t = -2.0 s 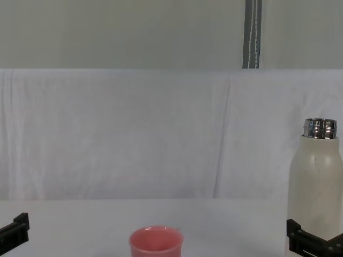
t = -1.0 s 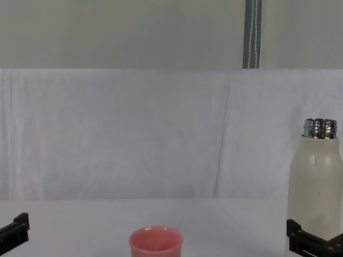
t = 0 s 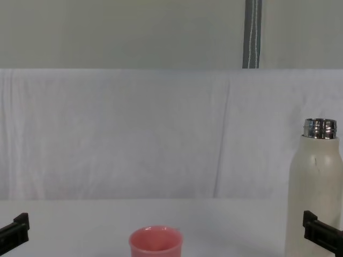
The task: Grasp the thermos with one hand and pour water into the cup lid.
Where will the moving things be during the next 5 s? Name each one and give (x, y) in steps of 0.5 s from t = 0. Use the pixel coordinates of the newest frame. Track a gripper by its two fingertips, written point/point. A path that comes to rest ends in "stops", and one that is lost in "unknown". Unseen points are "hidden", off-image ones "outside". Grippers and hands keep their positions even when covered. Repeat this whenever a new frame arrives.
cream thermos bottle: (315, 200) (315, 200) (315, 200) (314, 199) (313, 198) (312, 198) (312, 198) (314, 196) (319, 186) (316, 170) (304, 160)
right gripper: (307, 218)/(342, 213) (302, 217)/(342, 211) (298, 215)/(342, 209) (294, 210)/(342, 205) (289, 205)/(342, 200) (285, 201)/(340, 196) (282, 199)/(336, 195) (284, 197)/(338, 192) (289, 188)/(342, 178) (287, 175)/(337, 157) (277, 169)/(325, 144)

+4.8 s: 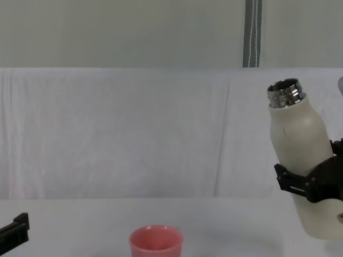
cream thermos bottle: (307, 162) (301, 156) (293, 146) (280, 146) (269, 152) (257, 159) (247, 167) (240, 177) (235, 185) (234, 191) (234, 195)
right gripper: (279, 170)/(327, 147) (274, 166)/(322, 140) (268, 157)/(312, 127) (255, 159)/(295, 123) (245, 166)/(281, 126) (237, 175)/(266, 131) (228, 186)/(251, 138) (223, 197)/(241, 147) (222, 209)/(234, 156) (222, 217)/(230, 163) (224, 223)/(228, 169)

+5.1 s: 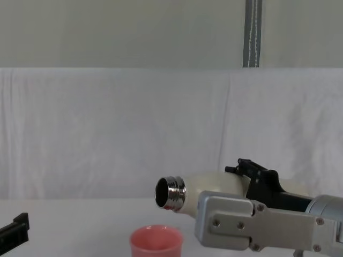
cream thermos bottle: (234, 196) (235, 195) (237, 192) (237, 189) (237, 188) (237, 188) (238, 188) (239, 188) (240, 188) (240, 186) (242, 182)
right gripper: (224, 224)/(228, 170) (227, 223)/(228, 169) (228, 219)/(228, 165) (229, 217)/(227, 163) (229, 216)/(227, 161) (230, 215)/(227, 160) (231, 215)/(228, 161) (232, 216)/(229, 161) (232, 216)/(229, 161) (232, 214)/(231, 160) (230, 209)/(234, 155)

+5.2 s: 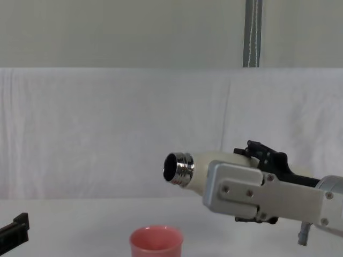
cream thermos bottle: (242, 179) (259, 176) (283, 172) (308, 173) (330, 176) (335, 186) (335, 192) (333, 194) stops
right gripper: (228, 206)/(236, 152) (242, 195)/(265, 147) (260, 185)/(299, 150) (281, 180)/(327, 159) (301, 176)/(342, 170) (307, 186)/(342, 185) (306, 193)/(342, 191) (303, 196)/(342, 192) stops

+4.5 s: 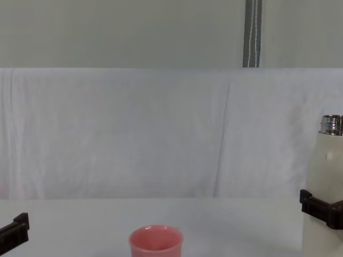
right gripper: (303, 197)/(342, 193) (303, 197)/(342, 193) (304, 197)/(342, 193) (304, 197)/(342, 193) (307, 198)/(342, 194) (311, 200)/(342, 196) (317, 203)/(342, 199) (318, 211)/(342, 205) (305, 225)/(339, 216) (293, 239)/(337, 228) (283, 250)/(333, 237)

